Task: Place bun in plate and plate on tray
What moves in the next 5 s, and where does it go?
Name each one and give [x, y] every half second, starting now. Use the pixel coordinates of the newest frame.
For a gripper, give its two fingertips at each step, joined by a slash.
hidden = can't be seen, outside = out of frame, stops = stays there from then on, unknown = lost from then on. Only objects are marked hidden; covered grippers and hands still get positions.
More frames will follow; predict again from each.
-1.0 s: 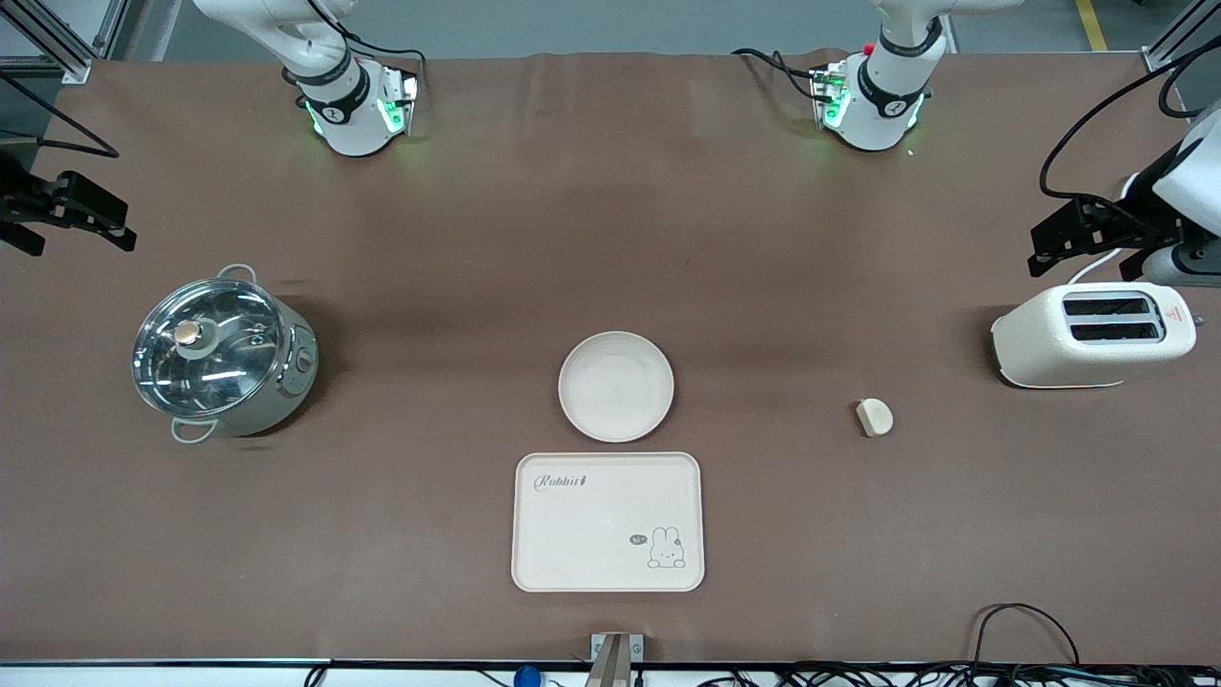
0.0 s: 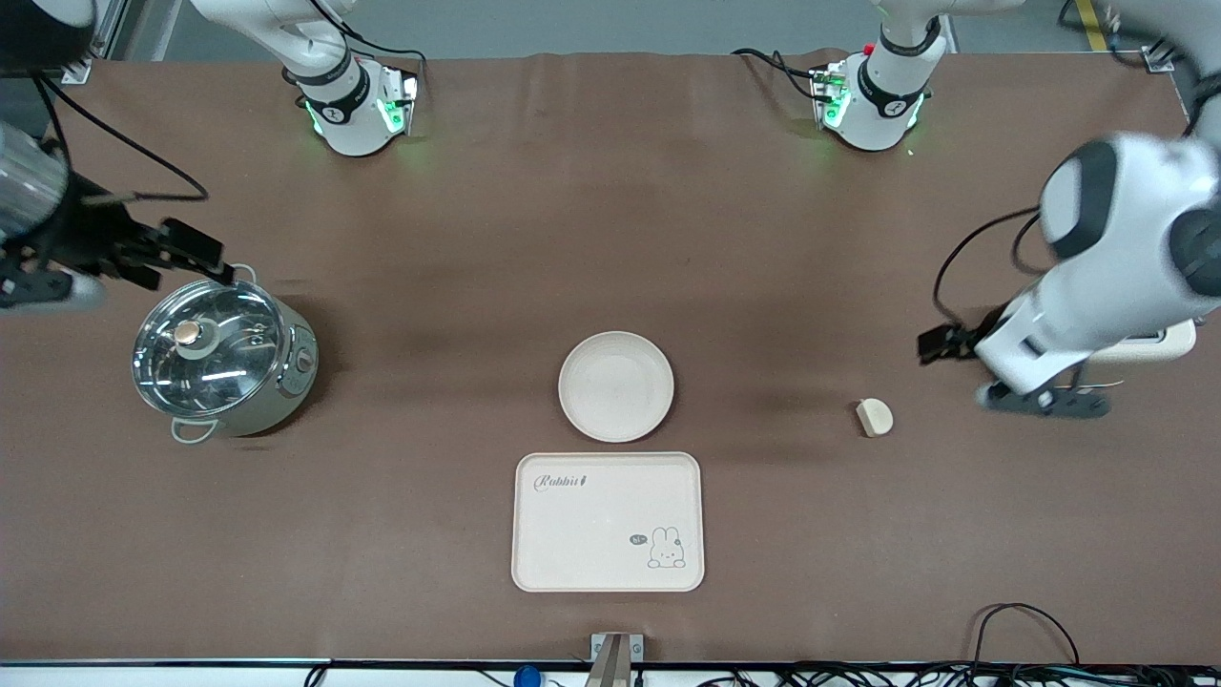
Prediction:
small cream bun: [874, 416] [873, 416] [846, 413] [820, 411] hidden hidden hidden [639, 410] [650, 429] [641, 471] [627, 513]
round cream plate: [616, 385] [616, 385] [616, 385] [616, 385] [616, 385] [616, 385] [621, 385] [623, 393] [635, 411] [626, 453] [612, 496]
robot's left gripper: [924, 361]/[989, 367] [867, 424]/[920, 429] [861, 423]/[897, 427] [833, 420]/[839, 421] [691, 383]/[695, 383] [651, 397]/[668, 394] [635, 403]/[683, 397] [767, 427]/[829, 425] [943, 353]/[1023, 353] [1011, 288]/[1101, 286] [1003, 275]/[1089, 277]
robot's right gripper: [167, 286]/[234, 282] [276, 335]/[336, 330] [397, 354]/[449, 355] [482, 366]/[530, 370] [532, 372]/[576, 377] [555, 379]/[594, 383] [569, 384]/[581, 386] [571, 387]/[573, 387] [579, 399]/[581, 399] [577, 437]/[579, 438] [554, 493]/[556, 493]

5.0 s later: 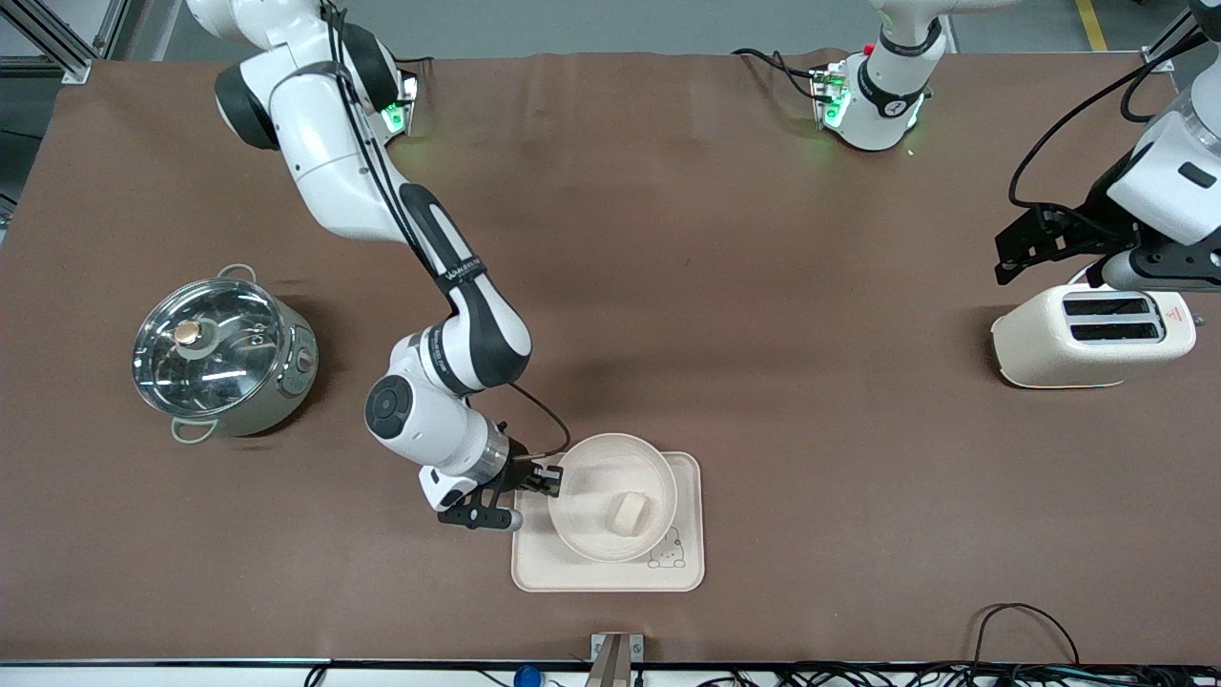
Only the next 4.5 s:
robot's left gripper: [1003, 275]/[1088, 277] [1005, 276]/[1090, 278] [1009, 280]/[1093, 281] [1022, 285]/[1106, 285] stops
robot's right gripper: [554, 492]/[556, 492] [544, 498]/[546, 497] [539, 510]/[541, 510] [541, 512]/[545, 512] [525, 513]/[559, 514] [453, 482]/[499, 486] [287, 401]/[340, 397] [131, 266]/[195, 263] [51, 237]/[130, 235] [54, 235]/[136, 232]

